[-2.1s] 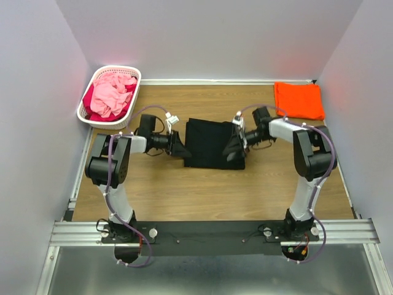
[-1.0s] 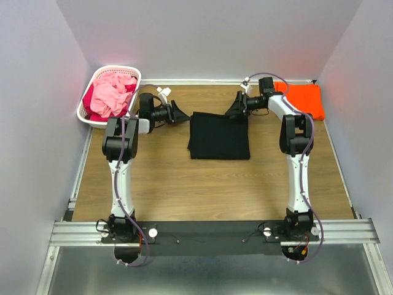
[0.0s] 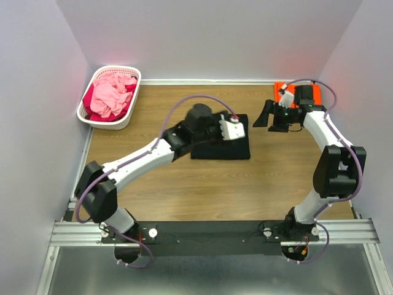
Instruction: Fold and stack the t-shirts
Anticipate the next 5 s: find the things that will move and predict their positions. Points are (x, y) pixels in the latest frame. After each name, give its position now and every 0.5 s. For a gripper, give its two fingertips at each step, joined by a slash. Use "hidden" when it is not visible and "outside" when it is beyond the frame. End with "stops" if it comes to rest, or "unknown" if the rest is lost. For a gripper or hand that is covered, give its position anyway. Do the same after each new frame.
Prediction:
robot's left gripper: (227, 120)/(230, 134) (254, 140)/(253, 149) (253, 151)/(252, 158) (250, 153)/(248, 161) (251, 151)/(250, 158) (248, 153)/(248, 159) (248, 156)/(248, 156) (247, 151)/(247, 151) (248, 148)/(248, 148) stops
robot's right gripper: (254, 125)/(267, 130) (262, 129)/(274, 137) (260, 130)/(272, 139) (259, 130)/(270, 139) (259, 129)/(269, 139) (258, 129)/(269, 139) (257, 131)/(266, 141) (252, 135)/(257, 148) (243, 133)/(246, 146) (239, 130)/(240, 133) (237, 124)/(237, 125)

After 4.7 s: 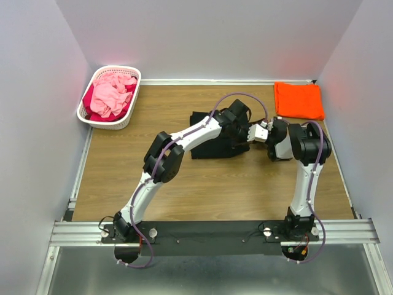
black t-shirt: (219, 135) (222, 132) (242, 116) (272, 101) (276, 97) (285, 88) (288, 85) (296, 86) (298, 94) (299, 101) (300, 101)
robot's left gripper: (248, 148)/(248, 148) (243, 142)/(242, 150) (216, 124)/(220, 141) (210, 130)/(215, 147) (210, 130)/(215, 147) (210, 130)/(215, 147) (209, 131)/(214, 148) (209, 131)/(214, 148) (209, 132)/(214, 149) (208, 135)/(213, 151) (193, 125)/(201, 139)
robot's right gripper: (238, 125)/(239, 129) (236, 121)/(236, 121) (251, 97)/(251, 97) (280, 83)/(280, 83) (284, 77)/(284, 77) (291, 67)/(291, 67) (292, 65)/(292, 65) (305, 65)/(305, 65) (305, 83)/(305, 83) (306, 86)/(313, 83) (305, 79)/(323, 73)

